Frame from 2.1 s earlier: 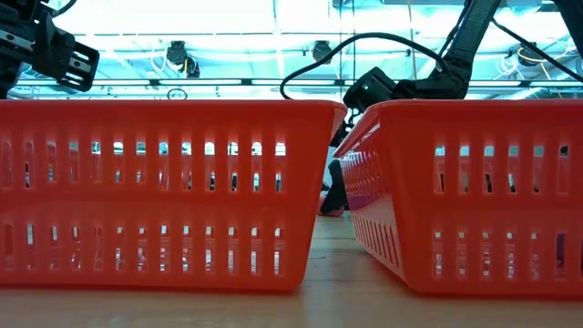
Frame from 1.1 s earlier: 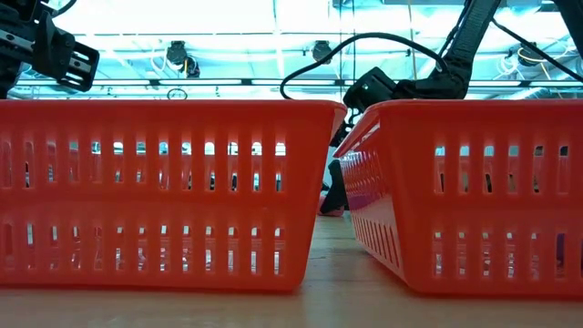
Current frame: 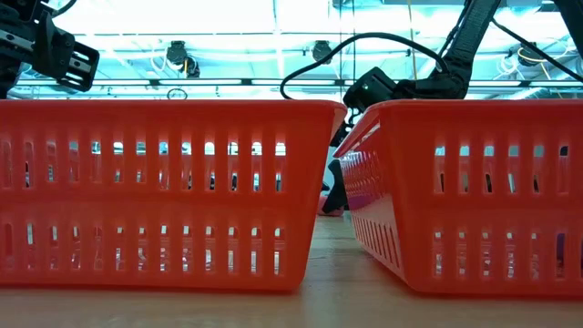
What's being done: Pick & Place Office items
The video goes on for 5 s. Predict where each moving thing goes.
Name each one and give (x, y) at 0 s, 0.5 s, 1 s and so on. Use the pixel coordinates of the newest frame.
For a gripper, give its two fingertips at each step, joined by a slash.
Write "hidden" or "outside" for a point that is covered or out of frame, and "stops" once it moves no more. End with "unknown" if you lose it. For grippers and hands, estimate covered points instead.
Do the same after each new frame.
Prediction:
pink box: (327, 205) (327, 205) (327, 205) (329, 191) (327, 155) (330, 120) (370, 67) (432, 17) (482, 79) (518, 147) (525, 167)
robot's right gripper: (329, 213)/(337, 211) (329, 213)/(337, 211) (329, 213)/(337, 211) (332, 197)/(340, 196) (330, 155)/(335, 155) (331, 123)/(333, 127) (359, 89)/(351, 101) (440, 9)/(407, 40) (516, 77)/(456, 100) (540, 173)/(476, 175) (536, 181)/(474, 181)

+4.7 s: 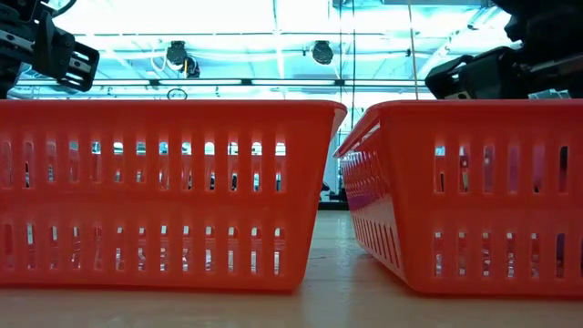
pink box: (516, 167) (531, 167) (532, 179) (526, 197) (519, 214) (512, 225) stops
red slotted basket: (481, 194) (480, 178) (481, 177) (485, 186) (488, 194) stops
robot's right gripper: (540, 179)/(476, 179) (530, 194)/(472, 191) (527, 191)/(469, 190) (523, 181)/(464, 181) (534, 177)/(452, 180) (525, 128)/(447, 144) (516, 74)/(438, 104) (488, 2)/(425, 47) outside outside/(452, 29) (476, 57)/(448, 78)

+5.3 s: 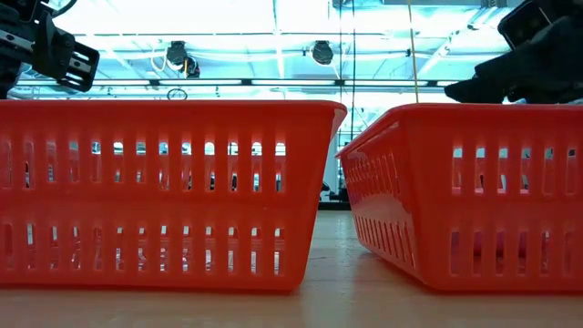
robot's left gripper: (38, 17)/outside (37, 16)/outside outside (72, 8)/outside (125, 38)/(84, 1) (148, 57)/(129, 31) (159, 128)/(165, 111) (173, 158)/(186, 147) (199, 174)/(212, 174) (208, 196)/(220, 199) (214, 213)/(225, 215)
robot's right gripper: (471, 79)/(446, 96) (458, 96)/(438, 110) (436, 99)/(423, 112) (423, 95)/(417, 106) (413, 97)/(411, 108) stops

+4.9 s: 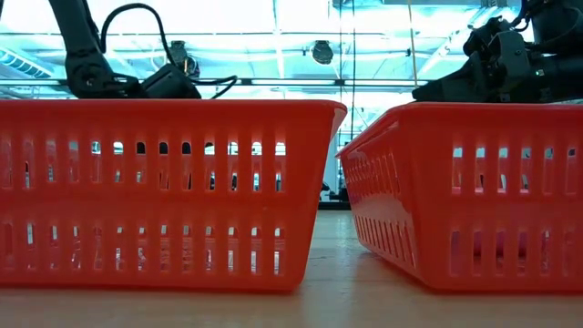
red plastic dispenser: hidden hidden hidden hidden hidden hidden hidden (278, 7) (268, 57) (258, 91) (279, 80)
robot's left gripper: (214, 211)/(225, 213) (215, 213)/(226, 216) (215, 214)/(225, 216) (215, 214)/(225, 217) (216, 216)/(222, 219) (221, 174)/(226, 181) (237, 130)/(242, 137) (286, 12)/outside (272, 70)/(275, 75) (262, 83)/(266, 101) (278, 73)/(281, 90)
robot's right gripper: (413, 100)/(410, 110) (416, 106)/(411, 114) (433, 112)/(426, 121) (451, 121)/(443, 130) (451, 119)/(443, 128) (451, 118)/(443, 128) (451, 117)/(443, 127) (451, 117)/(443, 127) (449, 113)/(441, 123) (447, 115)/(440, 126) (426, 106)/(423, 120)

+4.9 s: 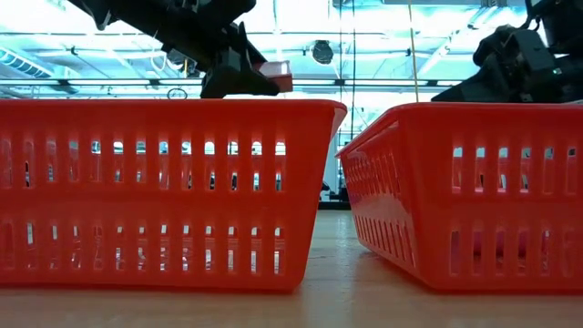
red plastic dispenser: (272, 77) (307, 90) (328, 91) (333, 90) (332, 92) (333, 91) (334, 90) (336, 89) (336, 93) (335, 94) (335, 89)
robot's left gripper: (276, 70)/(279, 87) (312, 90)/(314, 112) (337, 78)/(340, 101) (337, 78)/(339, 102) (335, 80)/(338, 104) (335, 80)/(338, 103) (334, 80)/(339, 103) (334, 77)/(344, 98) (338, 79)/(350, 95) (313, 66)/(326, 79) (277, 37)/(273, 26)
robot's right gripper: (432, 108)/(428, 121) (406, 100)/(404, 120) (374, 76)/(370, 109) (335, 78)/(336, 111) (330, 80)/(331, 107) (330, 87)/(331, 105) (331, 89)/(331, 102) (331, 89)/(331, 102) (332, 95)/(332, 107) stops

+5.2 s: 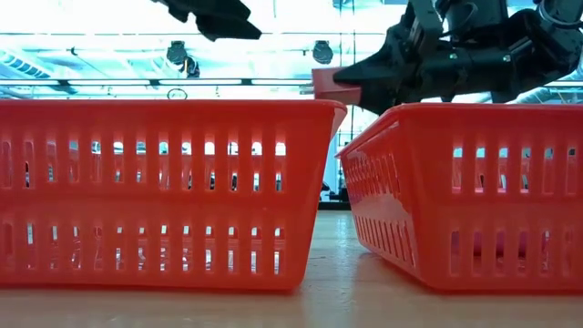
red plastic dispenser: (336, 86) (373, 60) (409, 34) (449, 13) (510, 48) (492, 87) (480, 97) (487, 125) (517, 229) stops
robot's left gripper: (258, 34)/(246, 15) (195, 46)/(183, 26) (165, 59)/(150, 36) (165, 64)/(152, 39) stops
robot's right gripper: (335, 84)/(334, 97) (364, 68)/(360, 82) (412, 30)/(396, 49) outside/(405, 23) (508, 64)/(463, 93) (484, 97)/(443, 123) (482, 114)/(440, 140) (488, 125)/(441, 154) (501, 114)/(432, 156) outside/(428, 57) outside/(458, 17)

